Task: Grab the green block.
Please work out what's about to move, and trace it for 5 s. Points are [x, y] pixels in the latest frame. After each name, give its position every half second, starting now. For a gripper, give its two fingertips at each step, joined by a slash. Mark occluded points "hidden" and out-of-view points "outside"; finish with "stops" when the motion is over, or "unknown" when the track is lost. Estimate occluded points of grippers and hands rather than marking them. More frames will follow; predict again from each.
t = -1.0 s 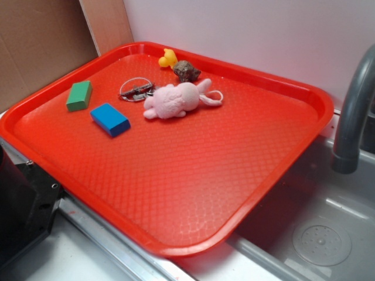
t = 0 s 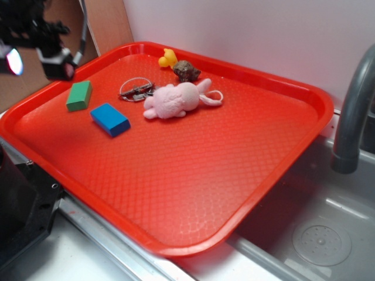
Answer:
green block: [79, 96] [80, 96] [82, 93] [85, 91] [94, 100] [94, 100] [94, 100] [98, 98] [102, 97] [92, 98] [83, 100]
blue block: [110, 120] [110, 120] [112, 121] [112, 121] [113, 134] stops
black robot gripper: [13, 71]/[55, 77] [38, 106]/[79, 109] [63, 93]/[102, 99] [71, 91]/[101, 97] [62, 85]/[77, 89] [41, 41]/[54, 45] [68, 47]/[70, 72] [86, 65]/[85, 94] [104, 83]/[99, 116] [93, 85]/[88, 118] [81, 88]/[76, 120]

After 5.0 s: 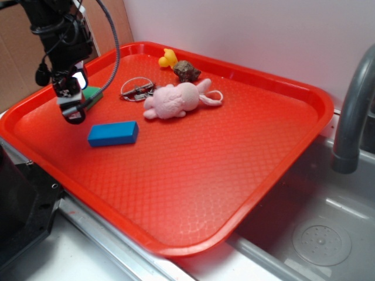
green block: [83, 100] [83, 102] [81, 102] [79, 103] [75, 112] [74, 115] [74, 115] [74, 115] [74, 115] [70, 103] [66, 91]
black robot gripper: [81, 88]/[76, 120] [56, 80]/[75, 109] [57, 88]/[85, 107] [62, 98]/[95, 110] [62, 105]/[89, 116] [55, 84]/[71, 88] [48, 37]/[63, 40] [47, 90]/[74, 96] [61, 113]/[92, 122] [59, 100]/[88, 108] [58, 86]/[85, 94]

